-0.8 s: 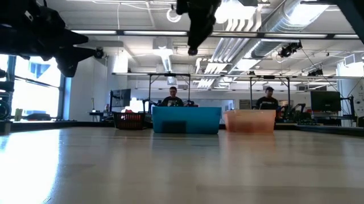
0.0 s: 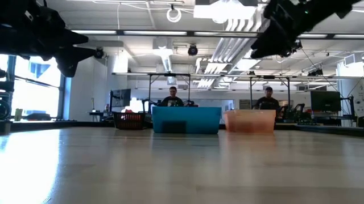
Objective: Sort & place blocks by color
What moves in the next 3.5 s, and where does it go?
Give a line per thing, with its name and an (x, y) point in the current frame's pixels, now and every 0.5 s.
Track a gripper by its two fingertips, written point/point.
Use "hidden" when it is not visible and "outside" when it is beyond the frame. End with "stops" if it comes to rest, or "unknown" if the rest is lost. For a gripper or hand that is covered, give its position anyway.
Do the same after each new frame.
robot's right gripper: (248, 48)/(248, 56) (271, 56)/(269, 68) (281, 58)/(276, 73) (277, 63)/(274, 77) stops

